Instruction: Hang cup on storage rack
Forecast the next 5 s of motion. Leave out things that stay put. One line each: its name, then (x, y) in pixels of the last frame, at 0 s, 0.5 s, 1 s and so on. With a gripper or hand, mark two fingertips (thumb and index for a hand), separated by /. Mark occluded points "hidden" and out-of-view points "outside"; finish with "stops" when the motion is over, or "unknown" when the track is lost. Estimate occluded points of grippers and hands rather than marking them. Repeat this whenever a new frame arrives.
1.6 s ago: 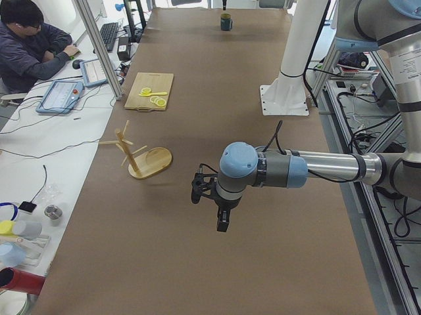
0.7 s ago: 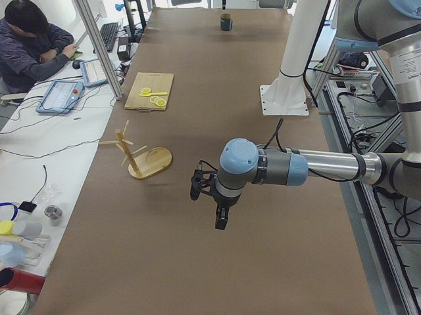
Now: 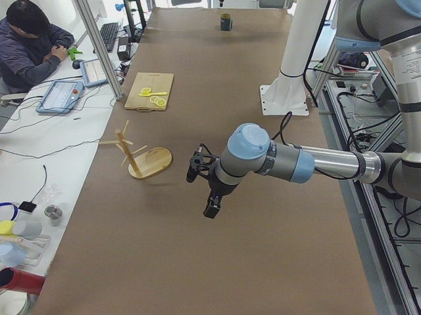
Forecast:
dark teal mug: (226, 22) (226, 22) (226, 22) (226, 22) (226, 22) (226, 22) (226, 22) (223, 22) (218, 19) (211, 23) (204, 30)
hand on the left: (49, 56)/(44, 60) (49, 56)/(44, 60) (49, 56)/(44, 60) (49, 56)/(44, 60) (49, 56)/(44, 60) (49, 56)/(44, 60) (49, 56)/(44, 60) (49, 56)/(44, 61) (49, 56)/(44, 62) (48, 48)/(43, 52) (47, 38)/(43, 39)
robot's left gripper: (203, 213)/(210, 189) (186, 216)/(197, 194) (182, 213)/(194, 191) (181, 212)/(194, 190) (182, 212)/(195, 191) (182, 213)/(195, 191) (182, 213)/(195, 191) (182, 214)/(195, 192) (183, 215)/(195, 193) stops
robot's right gripper: (221, 8)/(220, 2) (223, 9)/(222, 4) (227, 14)/(225, 9) (229, 16)/(227, 10) (224, 15)/(222, 10) (225, 16)/(224, 11) (225, 17)/(225, 14) (222, 16)/(222, 16) (217, 13)/(217, 13) (212, 12)/(212, 12) (204, 19)/(204, 19)

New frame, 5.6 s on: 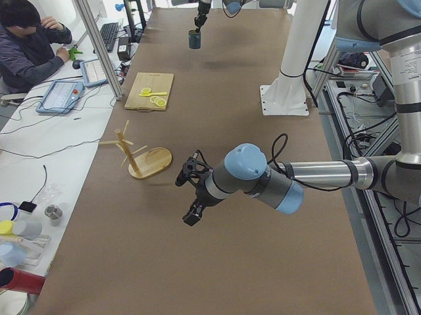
dark teal mug: (195, 39) (197, 54) (200, 68) (202, 82) (201, 87) (200, 91) stops
hand on the left: (45, 25)/(41, 23) (45, 20)/(40, 16) (45, 15)/(39, 9) (45, 9)/(38, 2) (46, 9)/(39, 2) (47, 10)/(41, 2) (48, 19)/(44, 15) (49, 37)/(48, 40) (50, 50)/(51, 57) stops
hand on the right: (60, 49)/(66, 49) (60, 49)/(66, 49) (60, 49)/(66, 49) (60, 49)/(66, 49) (52, 38)/(57, 36) (44, 27)/(48, 23) (35, 22)/(36, 16) (24, 23)/(21, 15) (21, 27)/(17, 19) (36, 37)/(36, 32) (50, 47)/(55, 44)
robot's left gripper: (186, 219)/(197, 196) (186, 220)/(197, 197) (185, 221)/(196, 198) (185, 222)/(197, 199) (186, 222)/(197, 199) (186, 223)/(197, 200) (184, 221)/(196, 198) (179, 200)/(194, 180) (180, 187)/(196, 169) (183, 167)/(198, 150) (180, 151)/(194, 137)
robot's right gripper: (197, 33)/(197, 33) (199, 46)/(200, 46) (206, 62)/(206, 62) (208, 77)/(208, 77) (205, 85)/(206, 85) (205, 86)/(207, 85) (196, 79)/(205, 75) (195, 59)/(203, 53) (194, 41)/(198, 33) (197, 23)/(197, 15) (208, 10)/(207, 3)

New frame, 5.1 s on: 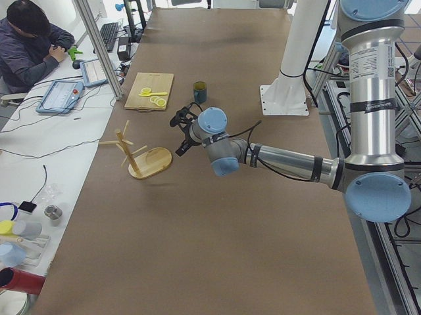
robot's left gripper: (180, 148)/(193, 134) (184, 129)/(196, 117) (184, 121)/(195, 110) (188, 113)/(199, 104) (192, 111)/(202, 103) (192, 107)/(201, 101) (192, 106)/(200, 100) (193, 105)/(200, 100) (195, 103)/(199, 101) (197, 101)/(198, 101) (196, 99)/(197, 99)
robot's right gripper: (210, 9)/(209, 3) (218, 8)/(218, 2) stops

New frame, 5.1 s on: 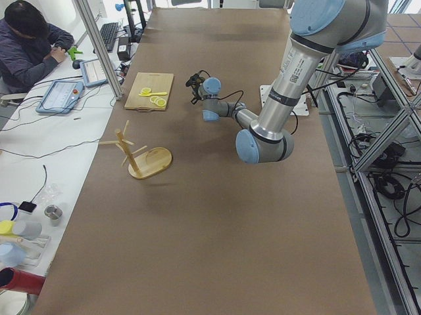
dark teal mug: (200, 88) (188, 85) (176, 82) (164, 79) (155, 76) (147, 80) (141, 87) (135, 95) (135, 102) (135, 110) (134, 115)
robot's left gripper: (196, 99)/(196, 98) (188, 98)/(188, 98) (178, 96)/(178, 95) (168, 92)/(168, 92) (163, 87)/(163, 87) (155, 88)/(155, 87) (150, 93)/(149, 92) (148, 98)/(147, 98) (147, 106)/(146, 106) (148, 111)/(147, 111) (146, 116)/(145, 115)

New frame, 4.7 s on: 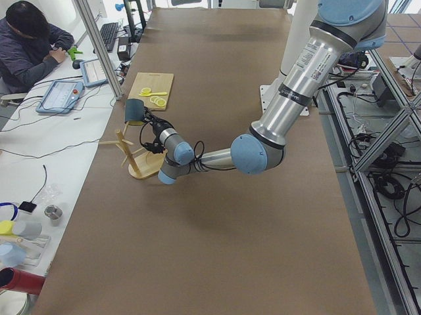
dark teal mug: (135, 112) (133, 116) (131, 121) (130, 125) stops
robot's left gripper: (148, 113)/(147, 112) (145, 117)/(144, 117) (143, 121)/(143, 121) (142, 124)/(142, 124) (142, 125)/(141, 124) (149, 126)/(137, 121) (156, 119)/(143, 112) (163, 109)/(153, 100) (171, 114)/(167, 97) (172, 127)/(177, 108) (168, 141)/(177, 124)

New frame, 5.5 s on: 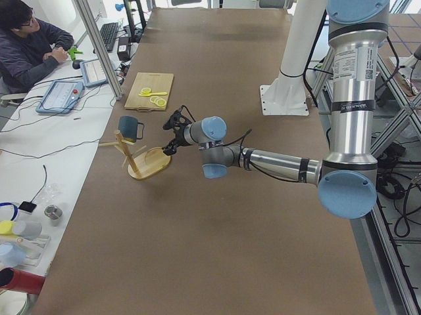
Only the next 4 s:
robot's left gripper: (158, 156)/(170, 143) (148, 181)/(163, 169) (165, 202)/(176, 185) (188, 219)/(193, 199) (198, 221)/(198, 197) (204, 220)/(203, 195) (206, 222)/(205, 197) (211, 225)/(209, 200) (212, 226)/(210, 202)
robot's right gripper: (221, 9)/(221, 3) (221, 9)/(221, 3) (221, 9)/(221, 3) (221, 9)/(221, 3) (221, 9)/(221, 3) (221, 9)/(221, 3) (222, 10)/(222, 4) (223, 12)/(224, 7) (226, 14)/(227, 9)

